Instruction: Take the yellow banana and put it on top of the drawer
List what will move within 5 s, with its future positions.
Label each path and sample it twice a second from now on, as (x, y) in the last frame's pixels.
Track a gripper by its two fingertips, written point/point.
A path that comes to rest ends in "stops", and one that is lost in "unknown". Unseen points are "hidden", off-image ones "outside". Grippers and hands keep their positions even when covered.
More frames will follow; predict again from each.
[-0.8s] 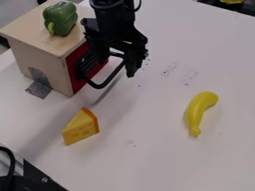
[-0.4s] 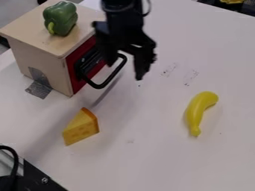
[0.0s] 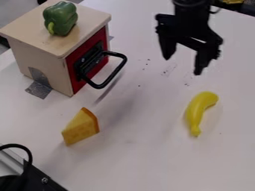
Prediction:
yellow banana: (199, 110) (198, 110) (189, 107) (187, 106) (186, 106) (186, 107) (181, 97) (167, 72) (153, 47) (100, 12) (54, 3)
black robot gripper: (167, 59)/(197, 75) (198, 94)/(230, 108) (195, 108)/(227, 121) (195, 91)/(229, 103) (175, 99)/(208, 111) (168, 108)/(200, 118) (159, 103)/(188, 112) (147, 79)/(172, 87) (135, 55)/(156, 61) (84, 20)/(106, 24) outside

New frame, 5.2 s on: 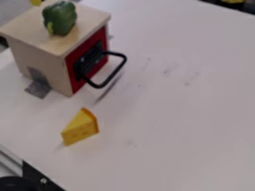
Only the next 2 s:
yellow banana: (37, 2) (20, 5) (24, 15) (26, 19) (27, 20)
black robot gripper: outside (9, 5)/(29, 10) (7, 22)/(26, 27) (10, 29)/(30, 34) (0, 2)/(24, 10)

